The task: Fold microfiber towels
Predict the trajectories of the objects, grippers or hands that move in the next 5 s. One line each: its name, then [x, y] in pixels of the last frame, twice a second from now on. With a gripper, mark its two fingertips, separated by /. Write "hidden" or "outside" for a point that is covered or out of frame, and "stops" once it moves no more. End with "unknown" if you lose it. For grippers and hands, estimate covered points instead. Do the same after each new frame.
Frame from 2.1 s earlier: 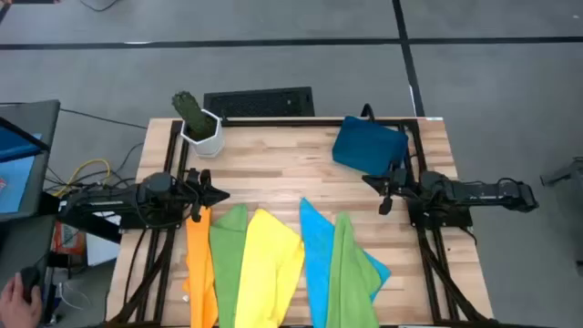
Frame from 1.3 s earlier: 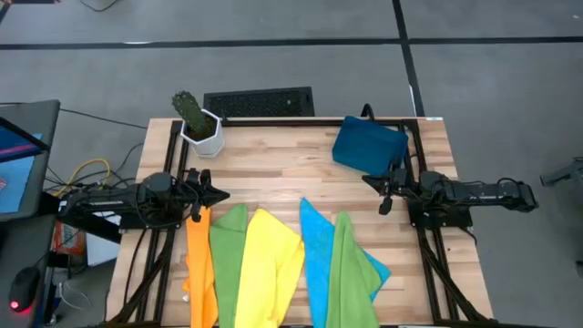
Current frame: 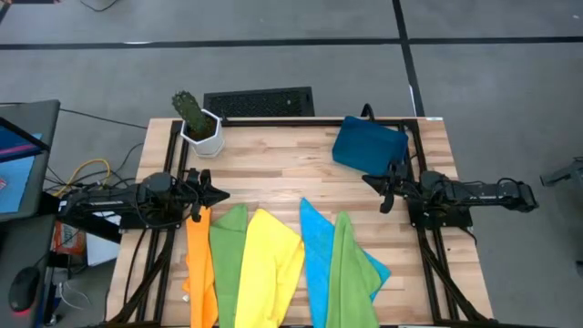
robot's left gripper: [230, 196]/[230, 196] [230, 181]/[230, 181] [228, 176]/[228, 176] [226, 168]/[226, 169] [232, 175]/[232, 182] [262, 196]/[264, 207] [262, 203]/[263, 213] [255, 203]/[257, 213] [257, 202]/[259, 212] [260, 209]/[260, 213] [259, 203]/[259, 203]

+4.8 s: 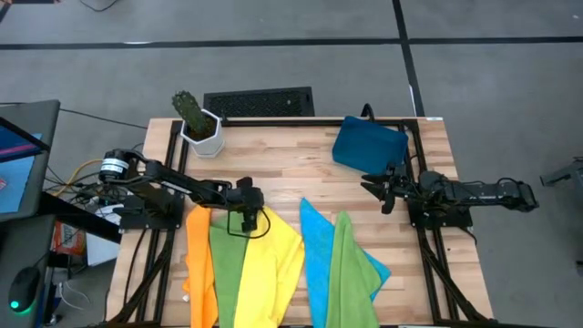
yellow microfiber towel: [267, 271] [266, 263] [265, 256] [264, 248] [263, 241] [263, 241] [263, 241] [264, 240] [266, 238] [267, 235] [275, 210]
robot's left gripper: [261, 208]/[261, 209] [255, 196]/[255, 196] [247, 186]/[247, 187] [232, 177]/[232, 177] [230, 174]/[230, 174] [230, 174]/[230, 174] [231, 174]/[231, 174] [231, 174]/[231, 174] [231, 174]/[231, 174] [232, 173]/[232, 173] [245, 155]/[245, 155]
robot's right gripper: [361, 184]/[362, 177] [352, 178]/[355, 171] [324, 190]/[329, 180] [296, 199]/[301, 188] [290, 209]/[295, 198] [290, 210]/[295, 199] [289, 209]/[294, 198] [289, 210]/[294, 200] [290, 207]/[293, 201] [291, 200]/[291, 200] [300, 164]/[300, 164]

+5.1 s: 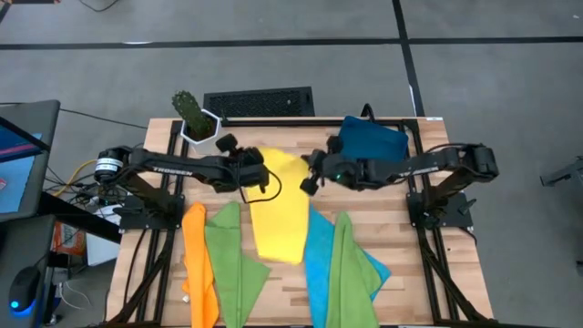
yellow microfiber towel: [278, 202] [292, 138] [300, 143] [295, 139] [288, 121] [284, 95] [279, 117] [280, 139] [279, 157] [280, 168] [280, 163]
robot's left gripper: [247, 148]/[247, 148] [243, 105]/[243, 105] [254, 116]/[254, 116] [241, 97]/[241, 97] [229, 80]/[229, 80] [226, 66]/[226, 66] [222, 117]/[222, 117] [228, 151]/[228, 151] [234, 180]/[234, 180] [236, 191]/[236, 191] [236, 167]/[236, 167]
robot's right gripper: [303, 154]/[303, 154] [324, 101]/[324, 101] [323, 129]/[323, 129] [333, 109]/[333, 109] [325, 78]/[325, 78] [321, 70]/[321, 70] [301, 123]/[301, 123] [303, 158]/[303, 158] [310, 183]/[310, 183] [314, 182]/[314, 182] [315, 157]/[315, 157]

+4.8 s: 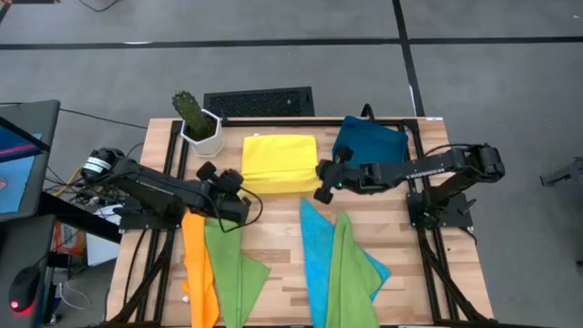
robot's left gripper: [234, 176]/[235, 176] [232, 155]/[232, 155] [236, 145]/[236, 145] [237, 142]/[237, 142] stops
robot's right gripper: [317, 166]/[317, 166] [314, 150]/[314, 150] [312, 145]/[312, 145] [315, 142]/[315, 142] stops

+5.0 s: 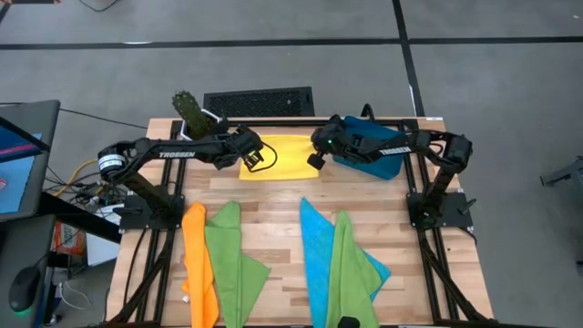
robot's left gripper: [241, 140]/[241, 140] [241, 141]/[241, 141] [243, 141]/[243, 142] [244, 138]/[248, 143] [262, 154]/[266, 161] [257, 165]/[257, 165] [251, 171]/[251, 171] [247, 173]/[247, 173] [246, 174]/[246, 174] [242, 178]/[242, 178] [240, 179]/[240, 179]
robot's right gripper: [314, 138]/[314, 138] [314, 138]/[314, 138] [314, 138]/[316, 136] [313, 140]/[316, 135] [308, 162]/[310, 156] [312, 170]/[312, 169] [308, 169]/[308, 169] [310, 175]/[311, 175] stops

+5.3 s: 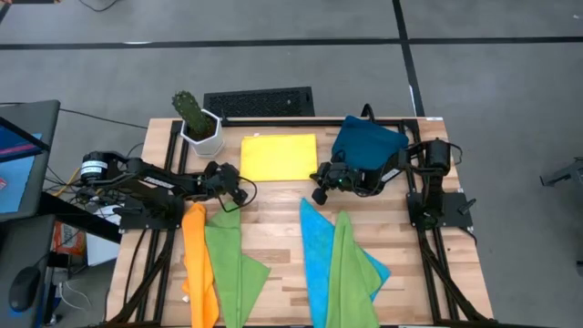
yellow microfiber towel: [279, 158] [278, 162] [278, 169] [277, 177] stops
blue microfiber towel: [335, 264] [335, 264] [335, 264] [335, 264] [335, 264] [341, 266] [356, 268] stops
robot's left gripper: [240, 180]/[240, 180] [240, 185]/[240, 185] [234, 199]/[234, 199] [231, 202]/[231, 202] [238, 193]/[238, 193] [244, 188]/[244, 188] [252, 186]/[252, 186] [271, 195]/[271, 195] [272, 199]/[272, 199] [269, 202]/[269, 202] [269, 203]/[269, 203]
robot's right gripper: [310, 177]/[310, 176] [309, 183]/[310, 182] [308, 200]/[308, 199] [309, 196]/[310, 195] [309, 215]/[310, 212] [329, 225]/[330, 224] [357, 207]/[358, 206] [313, 193]/[314, 192] [294, 199]/[294, 198] [296, 201]/[296, 200] [282, 203]/[282, 202]

